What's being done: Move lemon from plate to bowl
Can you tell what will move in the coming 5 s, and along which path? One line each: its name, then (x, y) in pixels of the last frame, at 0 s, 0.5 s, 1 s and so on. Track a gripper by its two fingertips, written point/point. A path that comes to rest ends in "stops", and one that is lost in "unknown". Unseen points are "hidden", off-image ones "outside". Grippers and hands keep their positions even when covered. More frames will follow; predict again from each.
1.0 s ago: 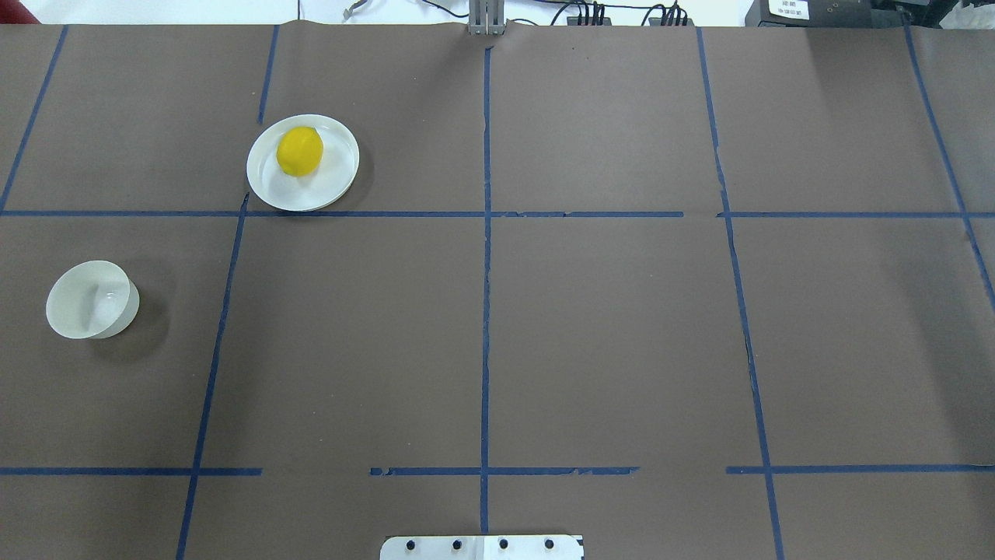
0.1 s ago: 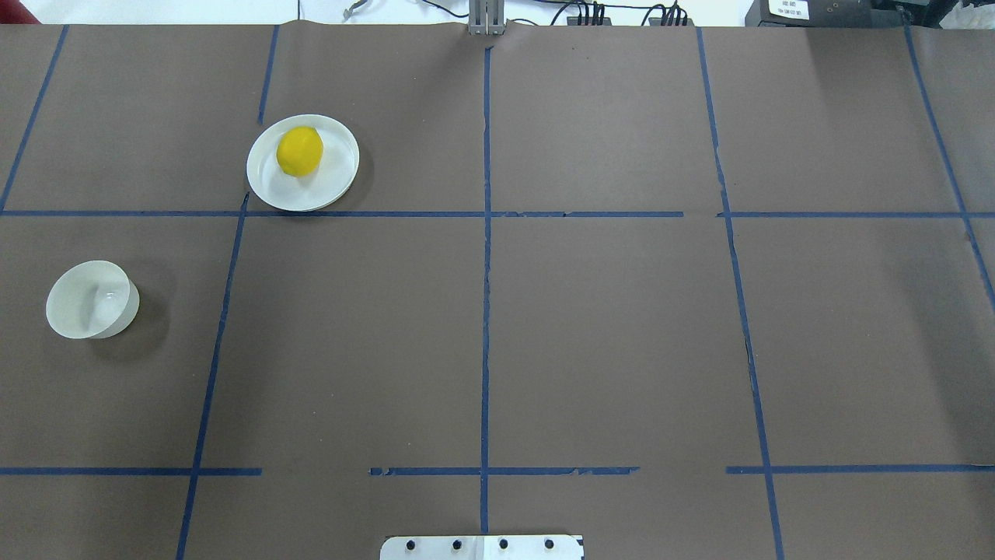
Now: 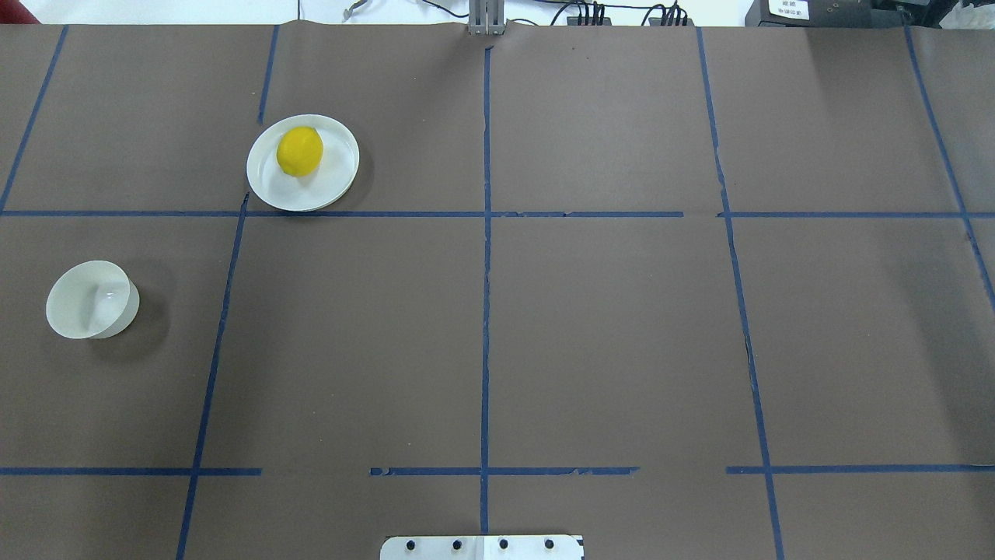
yellow lemon: (300, 151) (300, 151) (300, 151) (300, 151) (300, 151) (300, 150) (300, 150) (287, 144) (182, 204) (104, 257) (76, 281)
robot's left gripper: outside outside (80, 166)/(128, 181) (213, 141)/(256, 163) (258, 137)/(302, 159) (278, 137)/(322, 158) (284, 145)/(324, 164) (279, 139)/(309, 154) (175, 194)/(207, 211) (79, 262)/(114, 279) (67, 280)/(102, 295)

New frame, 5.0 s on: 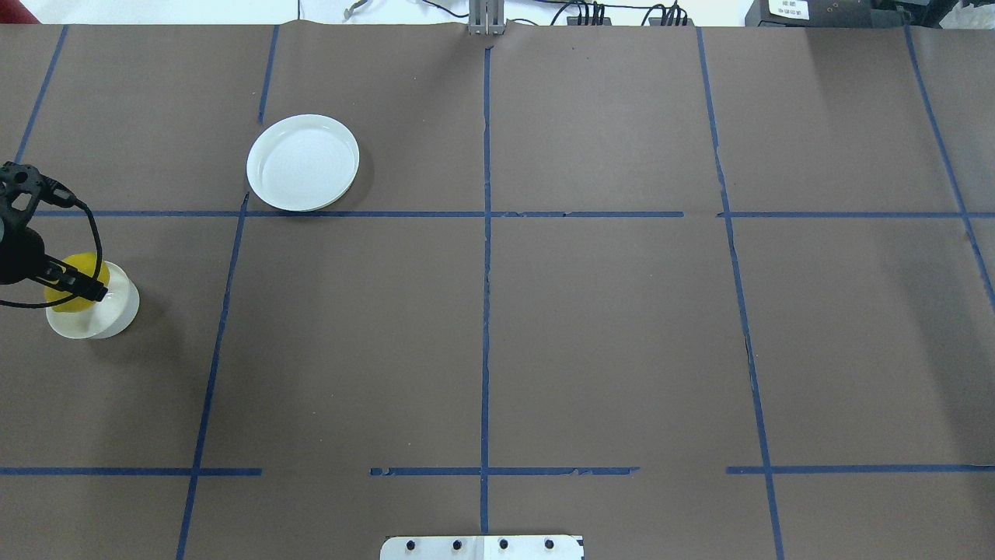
yellow lemon: (76, 282) (75, 290) (79, 306) stops
robot's left gripper: (66, 281)/(102, 296) (65, 286)/(100, 302) (58, 284)/(103, 303) (49, 283)/(97, 308) outside outside outside outside outside outside outside

